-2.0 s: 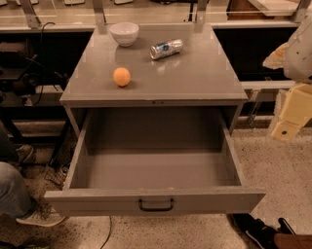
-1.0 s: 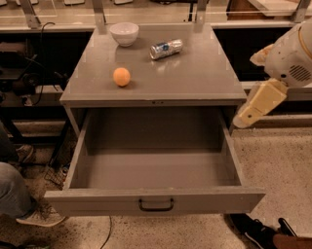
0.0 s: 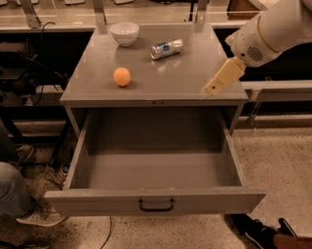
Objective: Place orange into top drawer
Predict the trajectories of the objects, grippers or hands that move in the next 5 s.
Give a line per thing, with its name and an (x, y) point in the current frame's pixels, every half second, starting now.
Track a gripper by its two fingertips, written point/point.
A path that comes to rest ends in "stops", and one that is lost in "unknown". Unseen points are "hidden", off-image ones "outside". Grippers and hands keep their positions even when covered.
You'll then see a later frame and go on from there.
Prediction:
robot gripper with yellow fingers: (204, 93)/(226, 40) (185, 94)/(210, 44) (165, 91)/(191, 46) (143, 86)/(171, 47) (128, 84)/(157, 48) (118, 82)/(147, 49) (110, 82)/(139, 51) (109, 85)/(137, 56) (108, 87)/(136, 58) (110, 84)/(129, 64) (115, 79)/(124, 67)

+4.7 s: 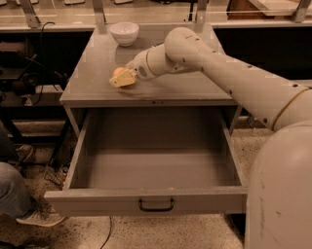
orange: (121, 76) (124, 74) (131, 73) (140, 73) (140, 89) (138, 112) (137, 133) (137, 147) (139, 147) stops
robot gripper with yellow fingers: (112, 81)/(123, 68) (116, 78)/(125, 67) (124, 77)/(131, 65) (133, 78)/(140, 63) (134, 96)/(139, 79) (132, 119)/(136, 102) (131, 140)/(135, 123) (131, 154)/(135, 137) (132, 153)/(138, 138) (132, 153)/(140, 139) (131, 154)/(139, 142)

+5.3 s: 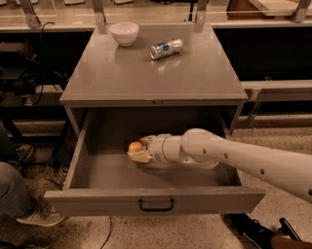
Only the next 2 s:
robot gripper with yellow fingers: (129, 154)/(137, 142) (127, 156)/(138, 141) (125, 161)/(143, 138) (131, 164)/(159, 127) (145, 156)/(175, 116)

